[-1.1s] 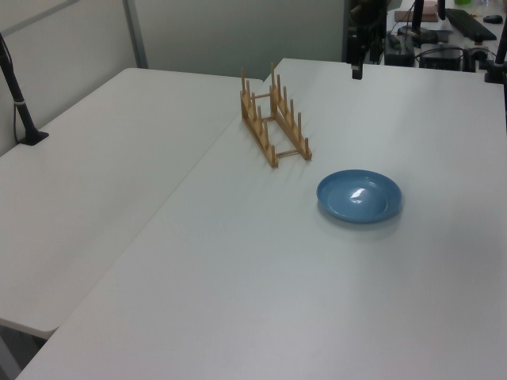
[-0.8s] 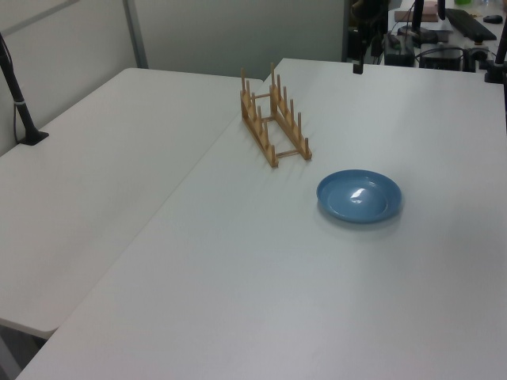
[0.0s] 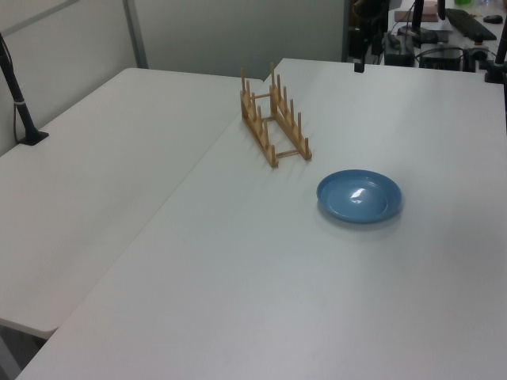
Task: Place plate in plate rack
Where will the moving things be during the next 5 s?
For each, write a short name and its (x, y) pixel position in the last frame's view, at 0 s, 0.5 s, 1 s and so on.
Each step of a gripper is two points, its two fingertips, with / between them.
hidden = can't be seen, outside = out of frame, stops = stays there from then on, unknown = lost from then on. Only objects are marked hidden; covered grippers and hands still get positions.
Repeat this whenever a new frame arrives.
blue plate: (359, 196) (359, 196) (359, 196) (359, 196) (359, 196) (352, 190) (332, 162) (301, 114) (280, 78) (276, 70) (275, 75)
gripper: (375, 55)/(359, 71) (376, 66)/(366, 83) (377, 107)/(376, 126) (368, 153)/(369, 164) (364, 168)/(365, 177) (359, 170)/(359, 172) (335, 134)/(335, 135) (316, 81)/(315, 82) (295, 45)/(294, 46) (297, 38)/(296, 39) (296, 43)/(295, 45)

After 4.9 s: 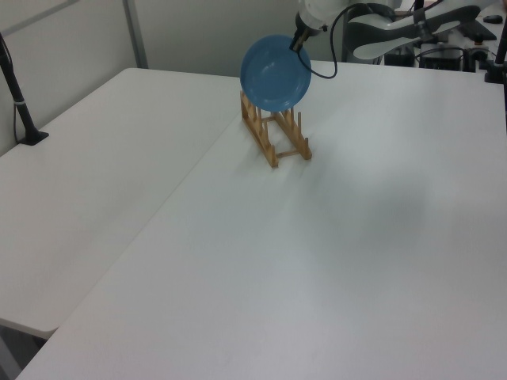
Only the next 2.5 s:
blue plate: (276, 73) (274, 86) (280, 104) stops
gripper: (296, 43)/(296, 44) (293, 54)/(292, 55) (292, 57)/(285, 72) (288, 53)/(270, 78) (311, 60)/(290, 77) (370, 64)/(354, 80)

